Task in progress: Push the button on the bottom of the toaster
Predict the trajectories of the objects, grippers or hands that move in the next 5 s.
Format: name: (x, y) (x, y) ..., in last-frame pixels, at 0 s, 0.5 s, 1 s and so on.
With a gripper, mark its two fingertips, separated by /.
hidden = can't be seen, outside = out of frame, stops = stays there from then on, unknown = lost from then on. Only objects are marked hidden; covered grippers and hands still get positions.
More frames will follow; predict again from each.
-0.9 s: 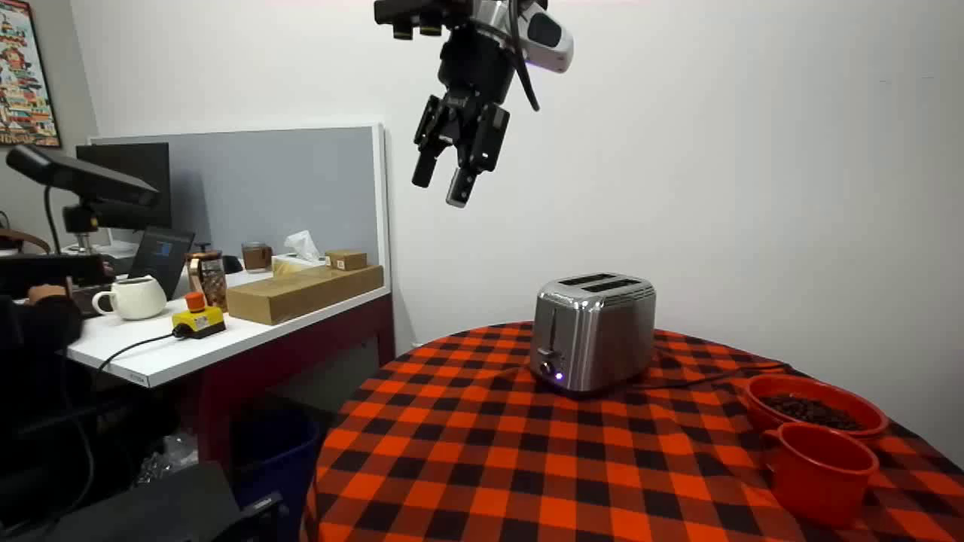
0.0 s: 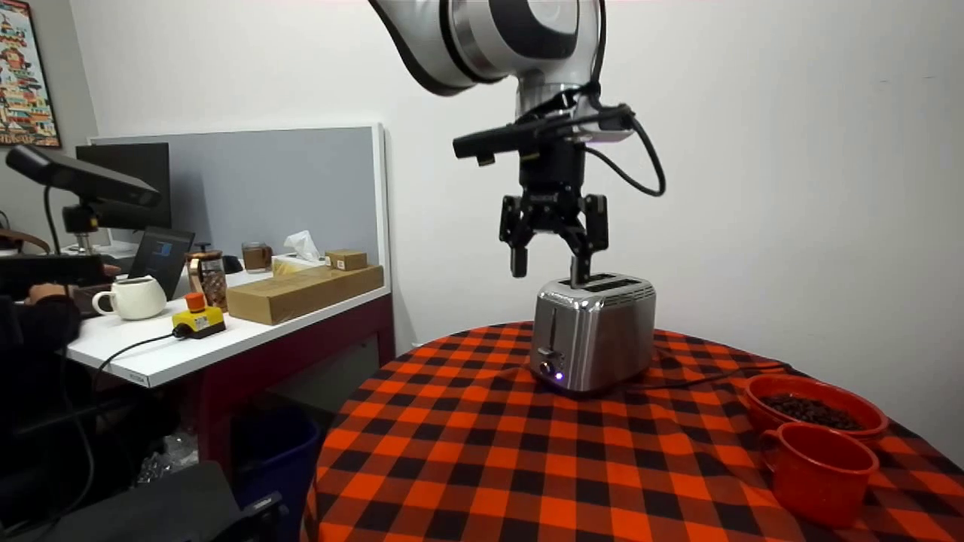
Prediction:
gripper: (576, 288)/(522, 278) (613, 369)/(557, 359) (613, 402)/(560, 390) (600, 401)/(550, 387) (600, 400)/(552, 387) (599, 397)/(551, 387) (602, 392)/(554, 384) (604, 385)/(555, 378) (610, 382)/(560, 375) (612, 390)/(562, 383) (608, 394)/(557, 386)

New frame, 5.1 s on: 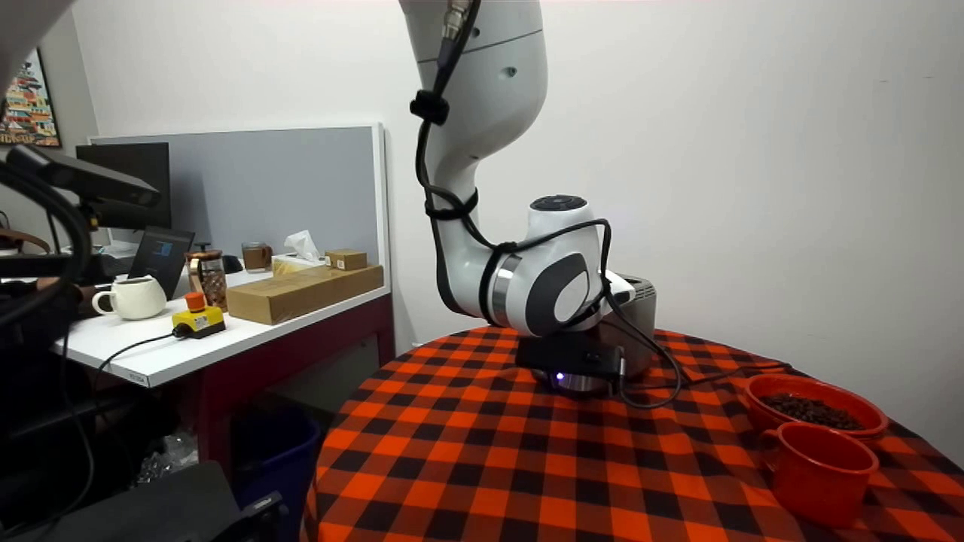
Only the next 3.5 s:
gripper: (607, 393)/(556, 385) (600, 384)/(551, 376) (608, 384)/(558, 376) (607, 391)/(558, 382) (603, 393)/(555, 383) (601, 419)/(551, 403) (540, 384)/(490, 362) (485, 341)/(436, 320)

